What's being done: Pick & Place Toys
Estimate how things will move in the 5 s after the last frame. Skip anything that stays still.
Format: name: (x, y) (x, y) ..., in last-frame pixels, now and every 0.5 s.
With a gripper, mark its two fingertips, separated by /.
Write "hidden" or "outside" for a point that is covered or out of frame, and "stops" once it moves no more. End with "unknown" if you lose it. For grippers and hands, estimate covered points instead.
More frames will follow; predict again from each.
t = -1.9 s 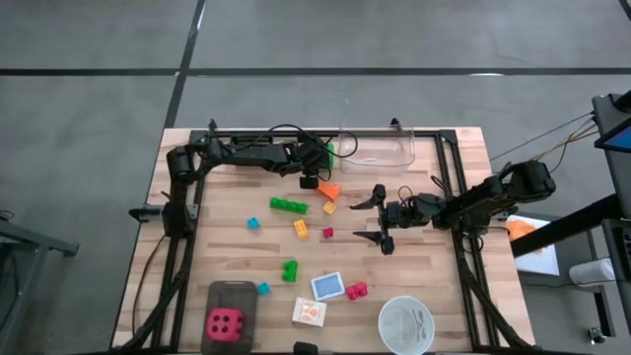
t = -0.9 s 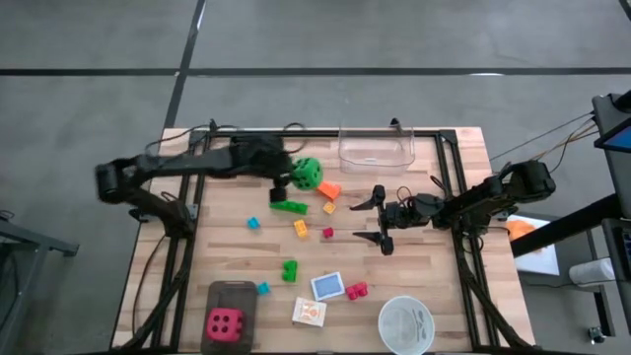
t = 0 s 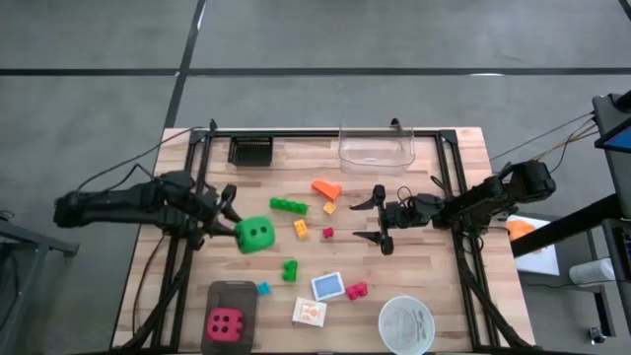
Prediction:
green foam die: (254, 235) (239, 272) (240, 285) (241, 287) (242, 285) (242, 288) (241, 291) (240, 298) stops
robot's left gripper: (247, 228)/(242, 236) (233, 261)/(227, 268) (236, 276)/(230, 283) (237, 277)/(231, 284) (237, 273)/(233, 281) (235, 278)/(230, 286) (240, 273)/(229, 290) (235, 278)/(225, 292) (238, 275)/(229, 289) (262, 233)/(262, 250) (269, 212)/(272, 228)
robot's right gripper: (352, 232)/(350, 210) (352, 232)/(350, 210) (352, 232)/(350, 210) (352, 232)/(350, 210) (352, 232)/(350, 210) (352, 232)/(350, 210) (352, 232)/(350, 210) (352, 232)/(350, 210) (352, 232)/(350, 210) (352, 234)/(349, 212) (338, 252)/(333, 228)

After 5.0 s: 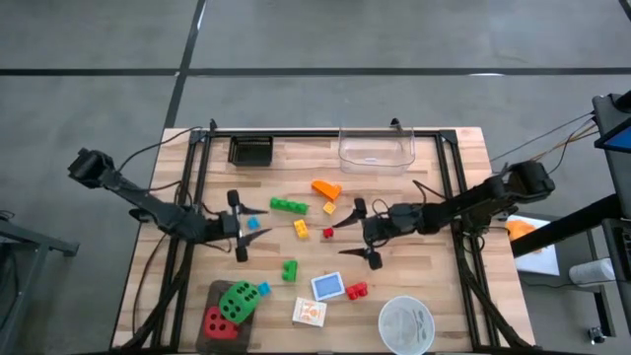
blue card box: (327, 286) (327, 286) (327, 286) (327, 286) hidden hidden hidden hidden (318, 260) (315, 245) (312, 230)
robot's left gripper: (269, 212)/(272, 228) (270, 203)/(274, 218) (270, 203)/(274, 218) (270, 203)/(274, 218) (270, 203)/(274, 218) (270, 203)/(274, 218) (270, 203)/(274, 218) (270, 203)/(274, 218) (270, 203)/(274, 218) (273, 205)/(276, 219) (278, 206)/(280, 218)
robot's right gripper: (338, 252)/(333, 228) (335, 264)/(329, 241) (333, 279)/(326, 256) (333, 297)/(327, 274) (336, 302)/(329, 280) (335, 297)/(329, 276) (335, 295)/(330, 275) (333, 290)/(328, 271) (323, 269)/(321, 251) (315, 241)/(317, 224) (312, 221)/(314, 205)

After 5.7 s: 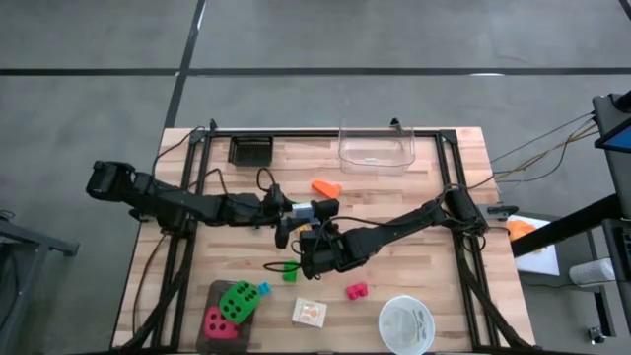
blue card box: (309, 210) (304, 209) (297, 205) (282, 187) (258, 158) (250, 150) (250, 150) (253, 149) (257, 147) stops
robot's left gripper: (306, 208)/(309, 221) (306, 213)/(307, 217) (293, 208)/(294, 212) (277, 194)/(278, 197) (256, 158)/(259, 159) (250, 153)/(253, 154) (250, 151)/(256, 152) (244, 143)/(254, 145) (244, 137)/(253, 143) (260, 172)/(263, 187) (260, 192)/(263, 210)
robot's right gripper: (312, 218)/(314, 202) (312, 217)/(314, 201) (315, 234)/(316, 215) (313, 288)/(308, 270) (345, 274)/(340, 258) (346, 274)/(341, 258) (346, 273)/(341, 258) (346, 273)/(341, 258) (346, 272)/(341, 256) (330, 275)/(327, 260) (321, 315)/(314, 288)

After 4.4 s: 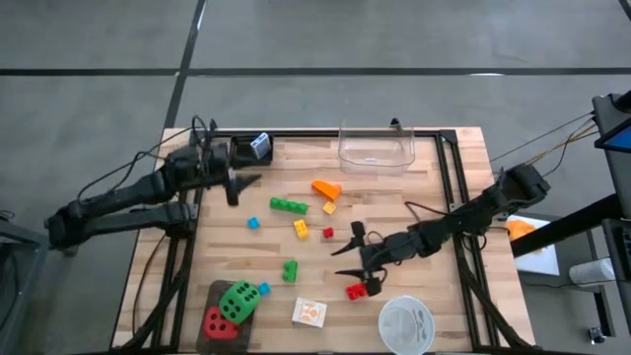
white and orange card box: (310, 313) (310, 313) hidden hidden hidden hidden hidden hidden (313, 221) (314, 204) (314, 203)
robot's left gripper: (258, 162)/(262, 176) (260, 190)/(263, 208) (261, 191)/(264, 208) (261, 192)/(263, 210) (262, 195)/(263, 214) (262, 195)/(263, 214) (262, 194)/(263, 212) (270, 198)/(272, 215) (290, 202)/(293, 217) (291, 202)/(294, 216) (297, 198)/(301, 211)
robot's right gripper: (335, 272)/(331, 256) (323, 310)/(315, 283) (310, 323)/(306, 296) (300, 326)/(305, 300) (310, 324)/(317, 299) (313, 317)/(318, 297) (318, 291)/(318, 271) (316, 255)/(317, 239) (316, 225)/(316, 211) (317, 208)/(319, 194) (315, 207)/(317, 193)

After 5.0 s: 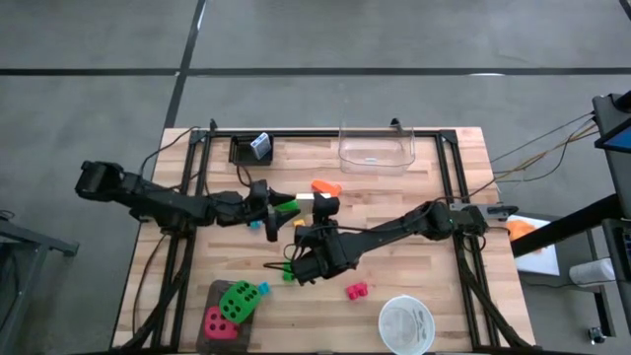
white and orange card box: (314, 203) (313, 202) (300, 198) (288, 194) (274, 186) (259, 169) (246, 153) hidden hidden hidden (246, 150)
robot's left gripper: (297, 198)/(301, 211) (301, 196)/(304, 205) (300, 200)/(301, 203) (281, 195)/(282, 198) (263, 188)/(264, 191) (249, 173)/(252, 175) (237, 154)/(240, 156) (235, 141)/(238, 143) (237, 147)/(240, 149) (232, 143)/(244, 151) (240, 134)/(253, 144)
robot's right gripper: (315, 207)/(317, 193) (314, 208)/(317, 193) (314, 215)/(317, 197) (313, 257)/(313, 236) (277, 307)/(267, 281) (323, 274)/(317, 245) (335, 271)/(329, 242) stops

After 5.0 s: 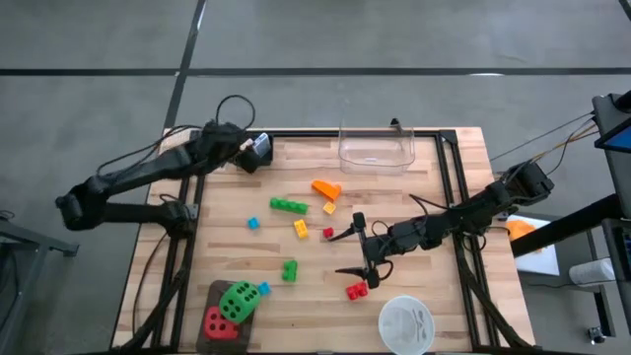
red toy block: (357, 291) (357, 291) hidden hidden hidden hidden hidden hidden (320, 283) (341, 215) (362, 148)
white plastic tub: (406, 324) (406, 324) (406, 324) (413, 323) (425, 323) (437, 323) (450, 323) stops
robot's left gripper: (240, 134)/(253, 144) (266, 181)/(270, 194) (267, 186)/(269, 197) stops
robot's right gripper: (335, 269)/(329, 241) (344, 276)/(339, 250) (358, 298)/(352, 273) (360, 301)/(352, 277) (358, 290)/(351, 266) (361, 296)/(354, 272) (361, 296)/(356, 278) (354, 290)/(350, 281) (311, 296)/(307, 286) (318, 209)/(319, 200) (359, 143)/(365, 136)

